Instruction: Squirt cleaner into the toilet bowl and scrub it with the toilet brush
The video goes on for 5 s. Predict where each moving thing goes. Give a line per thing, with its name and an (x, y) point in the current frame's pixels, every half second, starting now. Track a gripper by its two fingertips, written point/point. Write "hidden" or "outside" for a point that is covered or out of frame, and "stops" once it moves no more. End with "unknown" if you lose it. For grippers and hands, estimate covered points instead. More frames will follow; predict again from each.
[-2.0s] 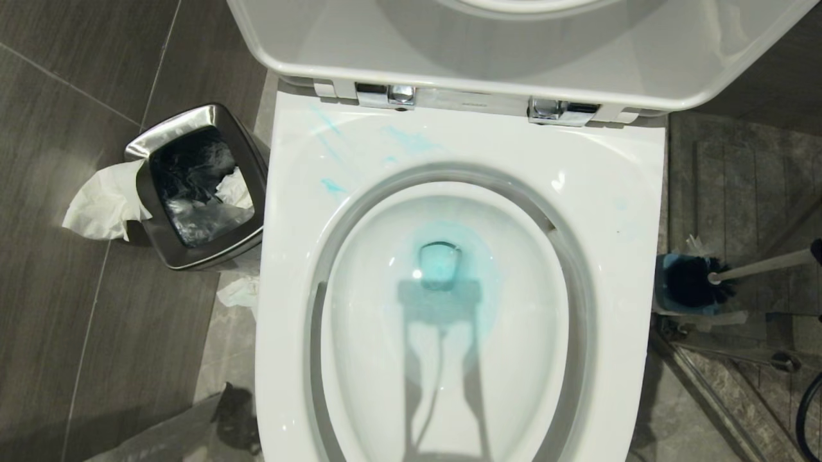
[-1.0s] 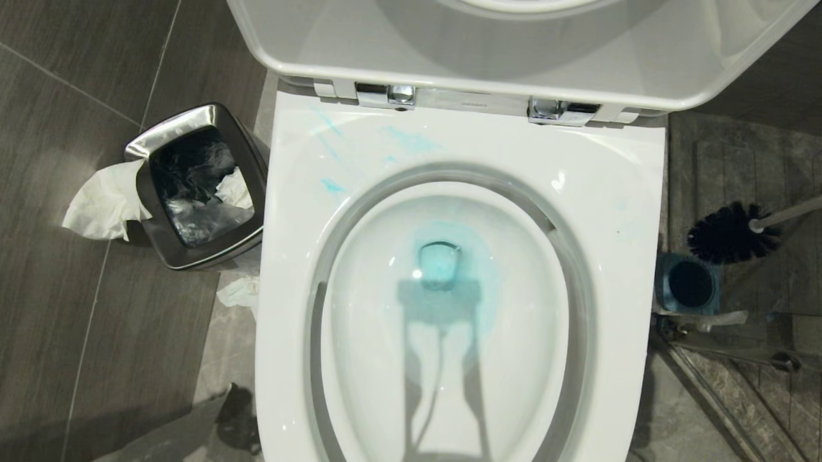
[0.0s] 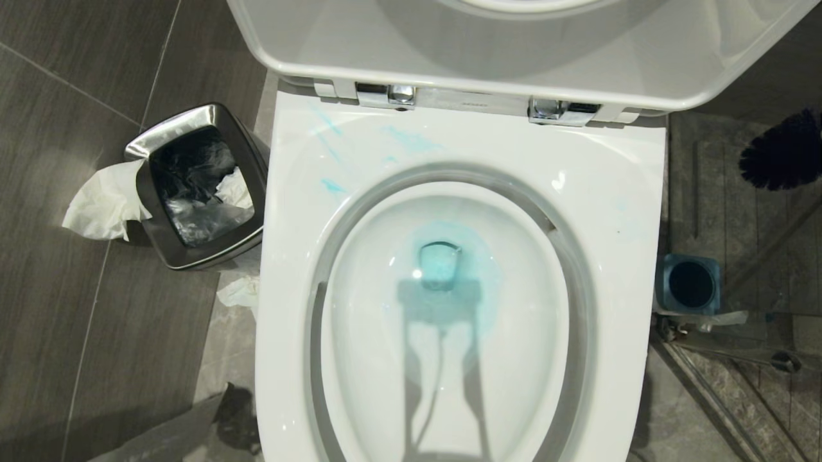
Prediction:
toilet brush with black bristles and white handle: (785, 153) (786, 157) (783, 166) (779, 175) (775, 185) (757, 221) (681, 171) (606, 135) (543, 183) (480, 230) (447, 260)
robot's right gripper: outside outside outside outside outside outside (816, 52)/outside (631, 75)/(646, 73) (519, 146)/(532, 144) (470, 206)/(482, 203) (443, 231)/(453, 229)

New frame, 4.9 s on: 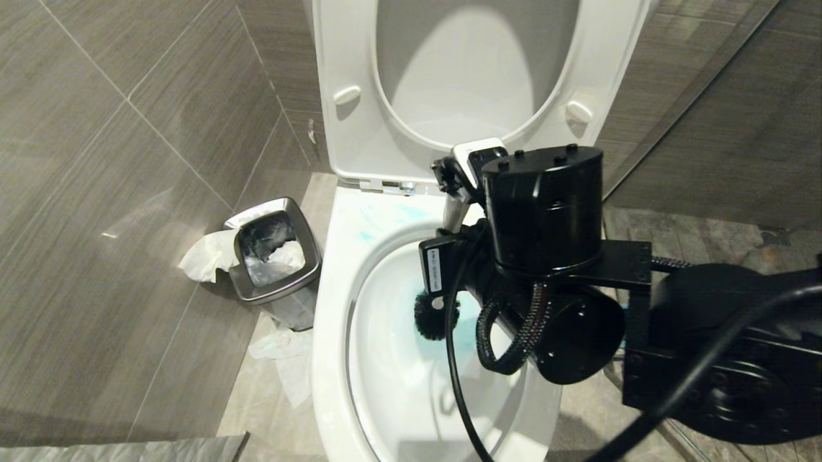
toilet brush with black bristles and white handle: (448, 258) (442, 272) (443, 261) (453, 231) (455, 231) (454, 235) (442, 257) (440, 246) (450, 198) (440, 224) (426, 250)
robot's right gripper: (444, 230)/(455, 228) (441, 248)/(449, 246) (438, 252)/(447, 250) (467, 168)/(477, 167) (469, 150)/(480, 149) (450, 211)/(460, 209) (434, 242)/(442, 241) (445, 205)/(455, 203) (447, 155)/(460, 154) (442, 179)/(455, 178) (426, 210)/(436, 209)

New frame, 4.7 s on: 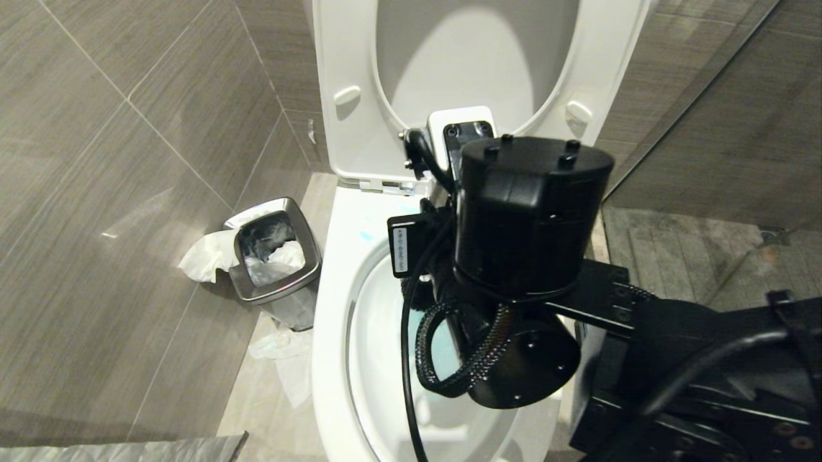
toilet brush with black bristles and white handle: (434, 240) (422, 254) (410, 269) (400, 284) (405, 308) (410, 332) (421, 345) (439, 341) (455, 332) (465, 305) (466, 282)
robot's right gripper: (429, 200)/(441, 199) (427, 215)/(437, 214) (414, 211)/(423, 210) (392, 227)/(402, 226) (381, 253)/(392, 251) (402, 280)/(413, 277) (421, 305)/(432, 302) (430, 307)/(441, 304) (451, 294)/(461, 292) (462, 274)/(471, 273) (468, 253)/(476, 253)

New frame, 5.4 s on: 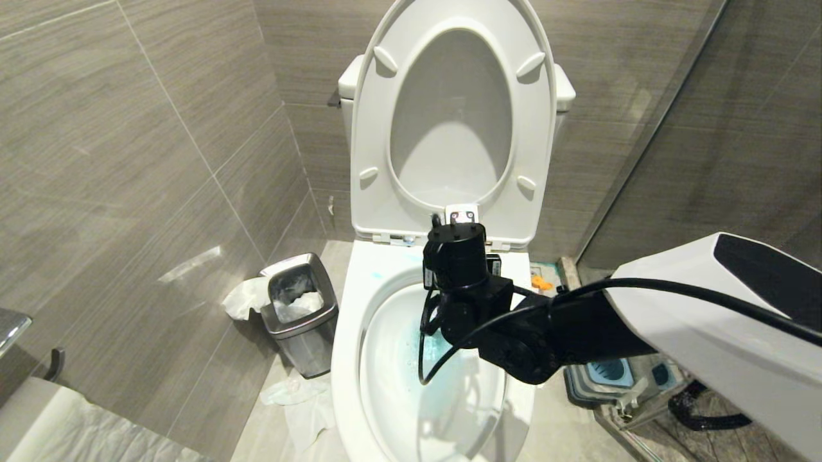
toilet brush with black bristles and white handle: (453, 277) (424, 281) (417, 315) (410, 352) (418, 377) (465, 369) (483, 337) (460, 320) (421, 323) (392, 332) (422, 356)
robot's right gripper: (456, 248)/(464, 248) (428, 247)/(435, 247) (373, 267)/(381, 266) (362, 326)/(371, 325) (415, 355)/(424, 354) (464, 354)/(474, 353) (491, 309)/(500, 309) (454, 276)/(462, 277) (409, 266)/(416, 266) (382, 306)/(390, 305) (422, 336)/(431, 335)

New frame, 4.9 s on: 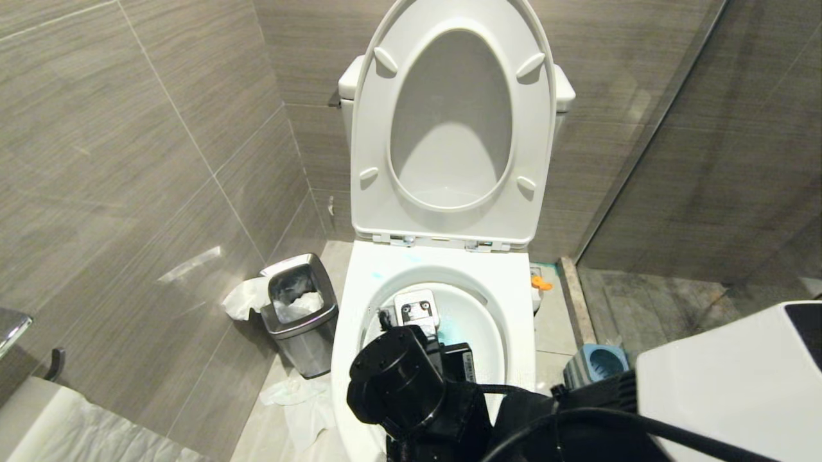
toilet brush with black bristles and white handle: (417, 359) (449, 337) (440, 315) (432, 311) (426, 311) (429, 288) (434, 273) (436, 268) (429, 298) (431, 298) (435, 281)
robot's right gripper: (415, 335)/(424, 334) (441, 310)/(451, 309) (430, 281)/(439, 281) (434, 286)/(442, 285) (424, 300)/(431, 300) (428, 250)/(437, 250) (438, 214)/(447, 214) (427, 245)/(435, 246) (427, 279)/(434, 280) (432, 288)/(439, 289) (443, 250)/(450, 251)

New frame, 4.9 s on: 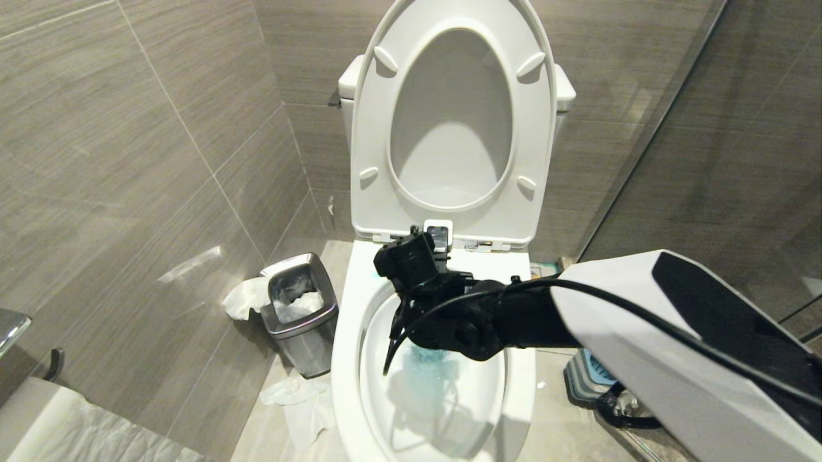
toilet brush with black bristles and white handle: (434, 285) (437, 271) (439, 258) (442, 245) (443, 244) (453, 230) (453, 238) (452, 240) (457, 240) (490, 211) (521, 203)
robot's right gripper: (437, 267)/(444, 268) (473, 209)/(483, 210) (477, 214)/(488, 215) (455, 213)/(466, 212) (441, 209)/(450, 209) (459, 196)/(469, 197) (459, 215)/(468, 215) (455, 207)/(465, 208) (457, 209)/(467, 209) (498, 183)/(509, 184) (528, 176)/(539, 177)

